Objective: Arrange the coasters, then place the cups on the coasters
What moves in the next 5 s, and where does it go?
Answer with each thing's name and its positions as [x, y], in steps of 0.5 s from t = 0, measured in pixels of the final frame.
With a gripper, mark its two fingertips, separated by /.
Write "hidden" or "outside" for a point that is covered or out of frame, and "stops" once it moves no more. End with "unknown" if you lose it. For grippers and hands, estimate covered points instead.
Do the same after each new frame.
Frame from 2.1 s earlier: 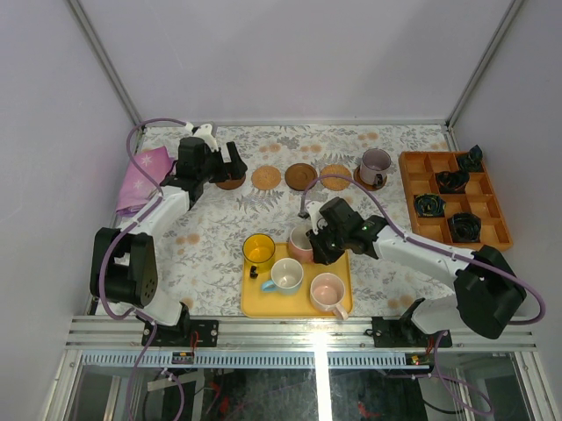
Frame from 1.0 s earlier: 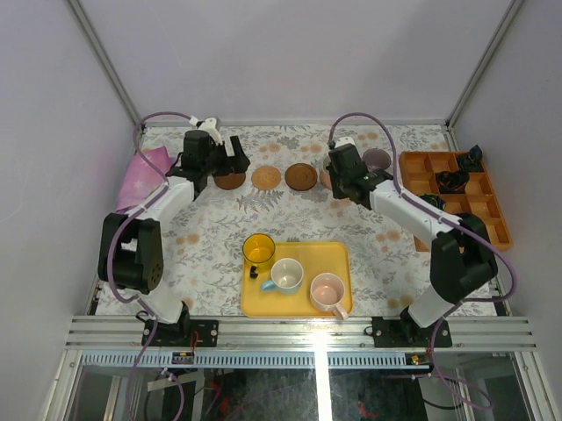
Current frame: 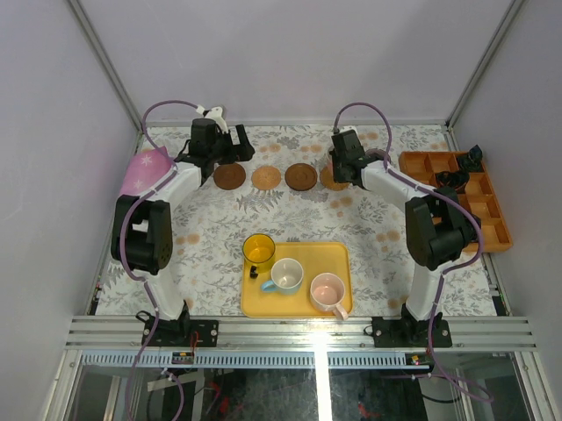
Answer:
pale pink mug: [328, 294] [328, 294] [328, 294] [328, 294] [328, 294] [328, 294] [328, 294] [328, 294] [328, 294] [328, 292] [324, 279]
robot's left gripper: [227, 153]/[252, 149] [228, 154]/[253, 151] [228, 154]/[253, 151] [227, 154]/[253, 151] [227, 154]/[253, 151] [227, 156]/[252, 153] [231, 158]/[256, 156] [231, 164]/[257, 163] [227, 171]/[254, 171] stops
robot's right gripper: [340, 176]/[343, 176] [338, 177]/[341, 177] [338, 180]/[341, 180] [333, 180]/[346, 179] [330, 177]/[353, 175] [328, 180]/[351, 174] [335, 244]/[359, 230] [329, 260]/[344, 247] [324, 270]/[335, 263] [330, 278]/[339, 273] [332, 266]/[334, 265]

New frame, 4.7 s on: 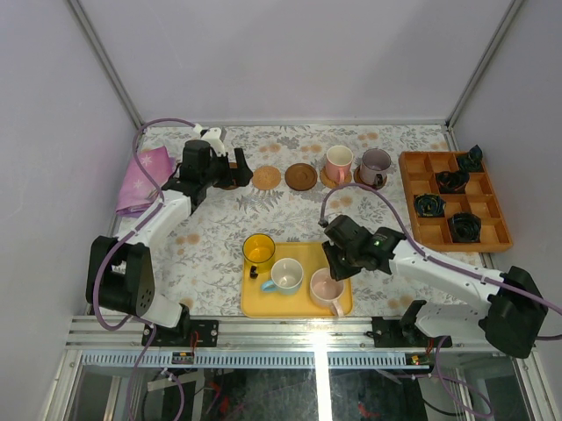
pale pink mug: [327, 289] [322, 270] [321, 262] [321, 262] [321, 262] [321, 262] [321, 262] [322, 262] [321, 260] [321, 260] [322, 241]
robot's right gripper: [332, 275]/[337, 273] [332, 256]/[334, 255] [323, 249]/[339, 238] [315, 243]/[343, 229] [313, 268]/[339, 253] [313, 278]/[340, 264] [325, 279]/[353, 270] [326, 280]/[343, 272] [325, 281]/[337, 275] [329, 278]/[332, 276] [330, 262]/[334, 261]

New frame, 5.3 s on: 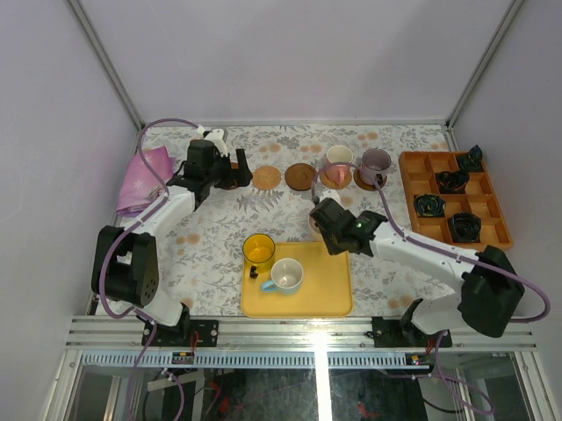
pale pink mug: [323, 226] [305, 175] [301, 164] [301, 165] [302, 169] stops
robot's left gripper: [225, 175]/[252, 175] [222, 169]/[250, 169] [223, 165]/[250, 165] [223, 165]/[250, 166] [223, 166]/[250, 167] [223, 166]/[251, 167] [223, 167]/[251, 168] [224, 168]/[251, 169] [224, 168]/[251, 169] [223, 170]/[250, 170] [223, 199]/[251, 200]
robot's right gripper: [332, 244]/[335, 243] [309, 188]/[313, 187] [305, 178]/[308, 177] [304, 181]/[308, 180] [304, 183]/[307, 183] [302, 186]/[311, 185] [299, 190]/[313, 188] [297, 188]/[310, 186] [295, 189]/[308, 187] [298, 196]/[318, 191] [304, 189]/[328, 180]

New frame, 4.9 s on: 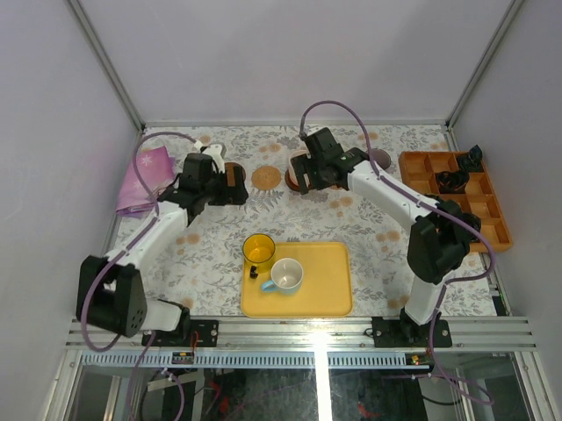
yellow glass mug: [258, 253] [258, 253] [258, 253] [258, 253] [256, 251] [256, 248] [266, 212] [259, 175] [259, 160] stops
robot's left gripper: [221, 194]/[249, 195] [234, 234]/[262, 236] [237, 259]/[265, 261] [242, 268]/[261, 269] [251, 269]/[254, 270] [249, 263]/[252, 263] [259, 224]/[262, 225] [251, 188]/[254, 188] [255, 171]/[258, 171] stops
robot's right gripper: [303, 188]/[327, 180] [308, 180]/[333, 173] [314, 172]/[341, 166] [314, 173]/[341, 168] [313, 173]/[340, 168] [313, 172]/[340, 167] [314, 169]/[341, 162] [320, 162]/[347, 157] stops

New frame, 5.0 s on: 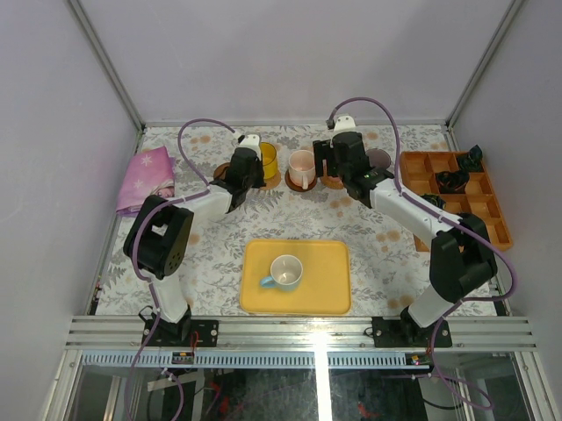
robot's left gripper: [258, 172]/[261, 173] [258, 176]/[261, 176] [258, 177]/[261, 177] [257, 179]/[260, 179] [257, 180]/[260, 180] [256, 179]/[265, 179] [242, 177]/[267, 179] [241, 208]/[269, 216] [260, 253]/[284, 266] [255, 272]/[280, 281] [254, 278]/[278, 288]
robot's right gripper: [320, 161]/[345, 157] [319, 163]/[344, 158] [319, 163]/[344, 159] [318, 163]/[343, 159] [317, 164]/[342, 159] [317, 165]/[342, 160] [317, 165]/[342, 160] [316, 170]/[341, 165] [318, 171]/[343, 166] [319, 174]/[344, 170] [318, 176]/[343, 171]

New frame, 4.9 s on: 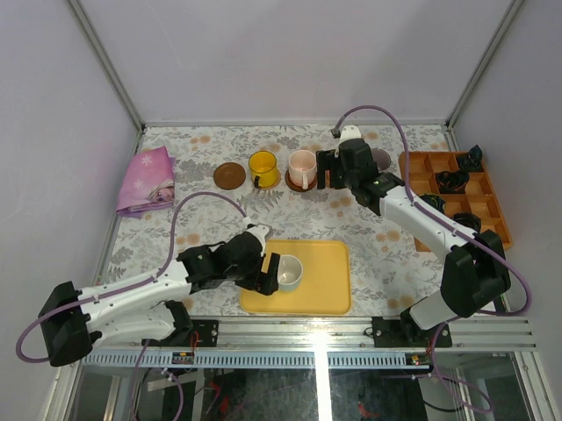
light blue mug: [284, 274] [288, 270] [292, 267] [285, 254] [277, 241] [259, 210] [226, 166] [222, 162] [225, 162] stops
robot's left gripper: [254, 279]/[278, 288] [259, 273]/[276, 283] [272, 269]/[284, 280] [278, 273]/[281, 277] [272, 258]/[274, 261] [251, 225]/[254, 226] [218, 177]/[221, 177] [219, 172]/[222, 172] stops
robot's right gripper: [318, 175]/[343, 171] [318, 177]/[343, 172] [318, 186]/[342, 181] [319, 187]/[344, 183] [323, 188]/[347, 183] [319, 187]/[341, 181] [317, 184]/[338, 177] [315, 171]/[338, 165] stops

